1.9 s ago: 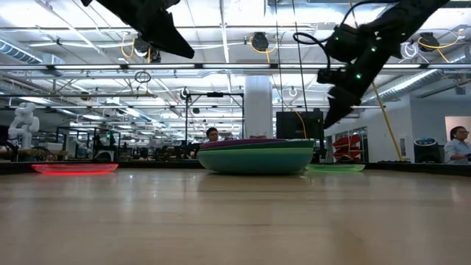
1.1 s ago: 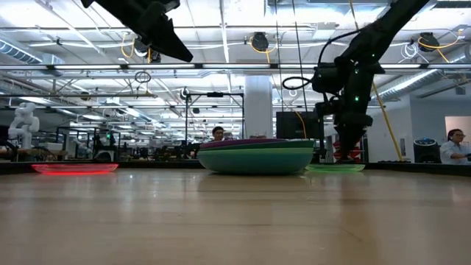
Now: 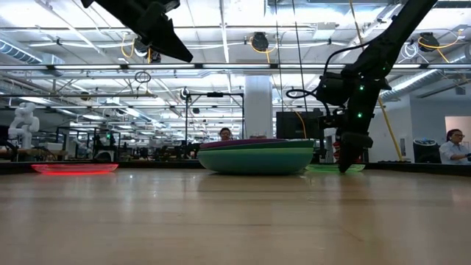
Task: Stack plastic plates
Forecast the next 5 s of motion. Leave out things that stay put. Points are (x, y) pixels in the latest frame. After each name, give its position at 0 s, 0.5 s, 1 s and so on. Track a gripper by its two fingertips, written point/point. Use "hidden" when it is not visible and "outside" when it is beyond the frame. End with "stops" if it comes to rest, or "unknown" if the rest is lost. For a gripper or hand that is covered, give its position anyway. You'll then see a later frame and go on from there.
translucent green plate: (334, 168) (339, 168) (325, 130) (275, 104) (251, 105) (244, 124) (238, 139) stops
robot's left gripper: (191, 59)/(191, 58) (191, 59)/(191, 57) (171, 39)/(171, 36) (166, 34)/(166, 31) (165, 36)/(164, 33) (164, 37)/(163, 35) (161, 41)/(160, 39) (142, 65)/(143, 64) (113, 120)/(118, 123) (100, 156)/(105, 160) (94, 166)/(100, 171)
robot's right gripper: (341, 173)/(340, 170) (340, 167)/(340, 167) (325, 122)/(325, 122) (280, 79)/(280, 79) (244, 94)/(244, 94) (247, 120)/(247, 120) (251, 125)/(251, 123) (269, 132)/(268, 130) (271, 91)/(269, 91) (282, 60)/(280, 61) (285, 63)/(284, 64)

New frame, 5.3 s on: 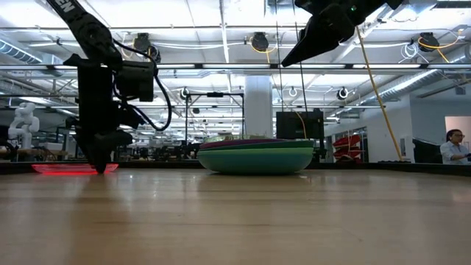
translucent pink plate: (75, 169) (82, 169) (140, 137) (197, 106) (228, 115) (232, 123) (232, 124) (234, 131) (235, 136) (219, 140) (198, 147)
robot's left gripper: (95, 169)/(101, 174) (99, 170)/(99, 171) (121, 138)/(121, 138) (188, 98)/(188, 98) (228, 103)/(228, 103) (230, 108)/(231, 108) (231, 108)/(231, 109) (230, 109)/(231, 111) (229, 109)/(231, 112) (226, 126)/(226, 131) (224, 113)/(226, 118)
robot's right gripper: (285, 63)/(284, 64) (286, 63)/(284, 64) (286, 64)/(284, 65) (296, 56)/(294, 58) (302, 49)/(299, 51) stops

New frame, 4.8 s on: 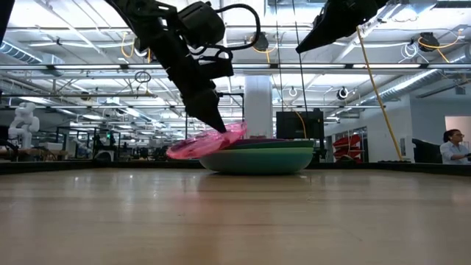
translucent pink plate: (207, 142) (185, 155) (162, 174) stops
robot's left gripper: (223, 123)/(224, 129) (224, 91)/(225, 94) (215, 93)/(214, 96) (172, 125)/(165, 127) (143, 166)/(138, 170) (142, 158)/(138, 162) (144, 162)/(143, 166) (148, 163)/(147, 165) stops

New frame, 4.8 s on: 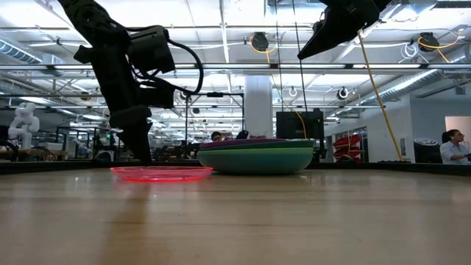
translucent pink plate: (162, 174) (162, 174) (162, 174) (162, 174) (162, 174) (162, 174) (163, 174) (162, 174) (160, 174) (152, 174) (147, 168)
robot's left gripper: (148, 162)/(149, 164) (148, 162)/(149, 164) (148, 161)/(149, 164) (149, 160)/(149, 164) (145, 167)/(145, 171) (144, 168)/(144, 172) (144, 169)/(144, 171) (141, 170)/(141, 172) (140, 170)/(141, 172) (141, 170)/(141, 171) (141, 167)/(142, 168)

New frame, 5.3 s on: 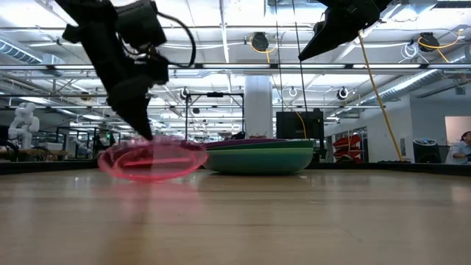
translucent pink plate: (153, 159) (185, 113) (221, 85) (229, 107) (235, 126) (236, 139) hidden hidden hidden hidden hidden
robot's left gripper: (148, 142)/(148, 142) (175, 97)/(175, 97) (200, 71)/(200, 71) (211, 101)/(211, 101) (212, 106)/(213, 106) (213, 106)/(216, 105) (227, 121)/(230, 121) (225, 139)/(229, 139) (226, 141)/(230, 141) (226, 121)/(228, 121) (181, 88)/(181, 87)
robot's right gripper: (304, 56)/(301, 58) (304, 56)/(301, 58) (304, 56)/(301, 58) (303, 56)/(301, 58) (303, 56)/(301, 58) (304, 56)/(301, 58) (303, 56)/(300, 58) (303, 55)/(300, 58) (303, 55)/(300, 58) (306, 64)/(302, 65) (324, 49)/(320, 50)

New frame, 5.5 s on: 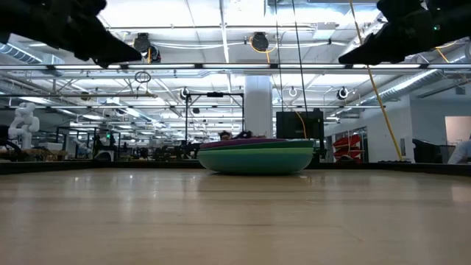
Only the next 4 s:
robot's left gripper: (142, 59)/(140, 56) (125, 52)/(122, 48) (114, 61)/(110, 58) (110, 71)/(106, 68) (112, 64)/(109, 60) stops
robot's right gripper: (343, 58)/(339, 60) (359, 67)/(355, 69) (365, 84)/(361, 86) (367, 89)/(363, 91) (368, 85)/(363, 88) (367, 80)/(362, 84) stops

